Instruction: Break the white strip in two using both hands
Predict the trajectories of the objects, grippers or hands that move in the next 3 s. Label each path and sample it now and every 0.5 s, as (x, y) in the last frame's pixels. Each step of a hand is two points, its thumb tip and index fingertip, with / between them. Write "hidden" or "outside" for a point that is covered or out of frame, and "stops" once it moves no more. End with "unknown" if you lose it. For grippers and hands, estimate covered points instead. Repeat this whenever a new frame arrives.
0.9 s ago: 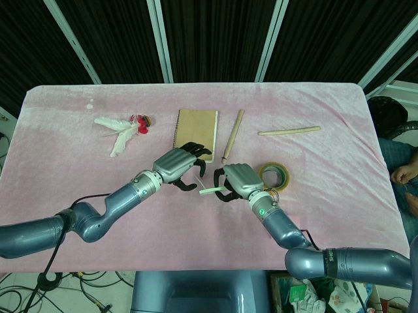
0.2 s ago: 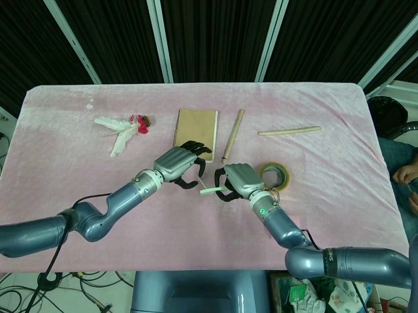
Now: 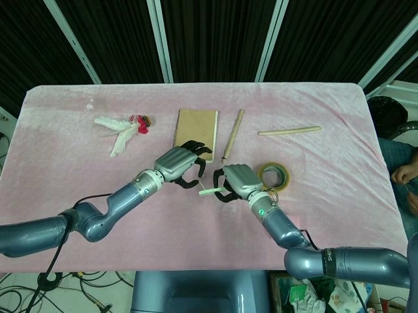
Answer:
long white strip piece: (211, 190) (211, 190) (211, 190) (227, 186) (237, 188) (234, 198) (234, 206)
short white strip piece: (201, 184) (201, 184) (202, 184) (188, 179) (168, 185) (173, 197) (176, 204)
left robot hand: (198, 181)/(199, 177) (197, 181)/(198, 178) (198, 180)/(198, 178) (183, 176)/(184, 174) (162, 183)/(162, 180) (168, 195)/(168, 192) (172, 205)/(181, 183)
right robot hand: (216, 192)/(216, 187) (215, 192)/(216, 187) (216, 192)/(217, 187) (231, 188)/(232, 183) (240, 190)/(240, 186) (238, 200)/(238, 195) (239, 210)/(235, 186)

